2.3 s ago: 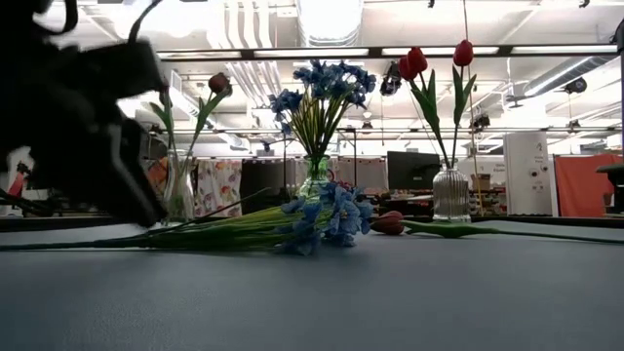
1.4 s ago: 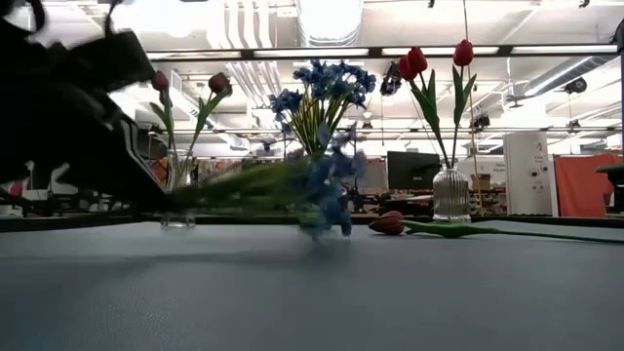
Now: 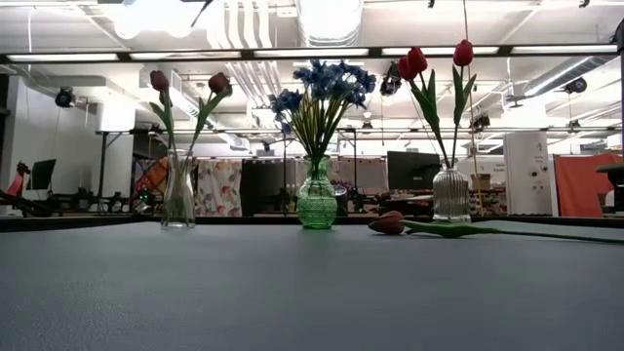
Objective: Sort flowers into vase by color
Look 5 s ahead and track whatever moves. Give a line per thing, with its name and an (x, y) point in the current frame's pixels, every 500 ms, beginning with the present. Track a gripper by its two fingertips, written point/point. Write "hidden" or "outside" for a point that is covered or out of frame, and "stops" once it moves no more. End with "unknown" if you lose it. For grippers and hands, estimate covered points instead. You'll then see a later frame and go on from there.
blue flower bunch: (203, 10) (229, 14) (249, 15) (286, 15) (325, 16) (337, 25) (337, 25) (341, 18) stops
robot's left gripper: outside outside outside outside (281, 71)/(287, 69) (302, 119)/(301, 114) (311, 126)/(310, 124) (302, 144)/(305, 144) (287, 168)/(304, 170) (305, 172)/(326, 176) (308, 164)/(328, 167)
robot's right gripper: outside outside outside outside (316, 5)/(316, 6) (326, 40)/(326, 40) (326, 61)/(327, 61) (329, 31)/(329, 32) stops

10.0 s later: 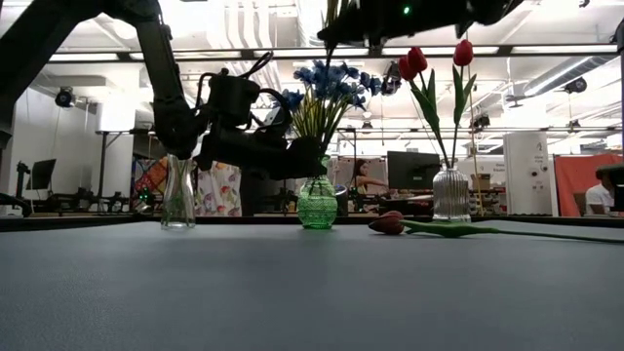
blue flower bunch: (333, 21) (329, 40) (325, 59) (322, 70) (318, 79) (316, 90) (316, 95) (316, 95) (316, 96) (315, 99) (315, 102)
robot's right gripper: (322, 33)/(322, 33) (313, 73)/(313, 73) (314, 78)/(314, 78) (314, 79)/(315, 79) (307, 103)/(308, 103) (306, 115)/(307, 115) (310, 120)/(311, 120) (310, 120)/(311, 120) (310, 120)/(311, 120) (309, 123)/(314, 123) (313, 97)/(321, 99)

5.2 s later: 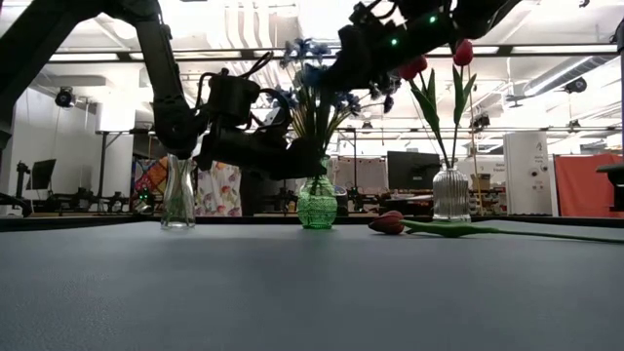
dark red tulip: (458, 229) (458, 229) (458, 229) (458, 229) (458, 229) (458, 229) (458, 229) (454, 229) (441, 171) (320, 25) (273, 32)
robot's left gripper: (313, 175)/(324, 174) (310, 174)/(325, 173) (311, 174)/(327, 172) (304, 173)/(320, 172) (293, 175)/(307, 176) (254, 180)/(266, 178) (242, 109)/(235, 97) (237, 56)/(221, 32) (234, 22)/outside (245, 24)/(239, 2) (273, 10)/outside
robot's right gripper: (320, 84)/(328, 88) (327, 67)/(334, 72) (333, 56)/(339, 62) (349, 40)/(354, 47) (386, 35)/(388, 50) (457, 160)/(461, 167) (455, 232)/(461, 232) (457, 238)/(458, 237) (443, 183)/(443, 183) (322, 30)/(322, 30) (267, 21)/(267, 21)

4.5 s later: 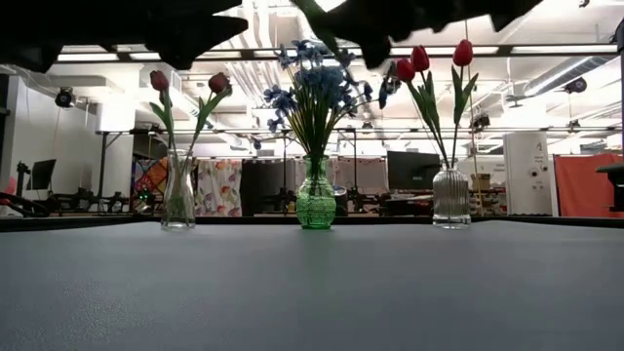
dark red tulip: (320, 25) (273, 32) (263, 33) (262, 32) (232, 28) (199, 24) (183, 23) (187, 26) (193, 35) (189, 49) (182, 76)
robot's left gripper: (245, 24)/(239, 2) (273, 10)/outside (275, 4)/outside outside (256, 0)/outside outside (202, 3)/(202, 3) (201, 21)/(201, 21) (207, 30)/(207, 30) (200, 41)/(201, 41) (192, 53)/(200, 53)
robot's right gripper: (322, 30)/(322, 30) (267, 21)/(267, 21) (261, 23)/(261, 23) (258, 11)/(260, 22) outside/(286, 3) outside outside stops

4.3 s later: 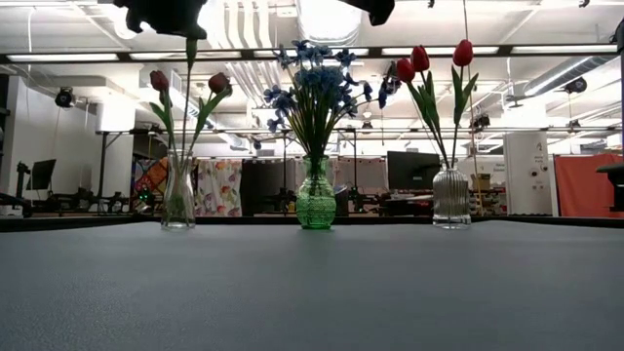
dark red tulip: (192, 39) (185, 65) (177, 91) (172, 113) stops
robot's left gripper: (206, 34)/(207, 34) (197, 48)/(202, 48) (189, 56)/(201, 56) (178, 36)/(198, 37) outside outside outside outside outside outside (118, 7)/(118, 7)

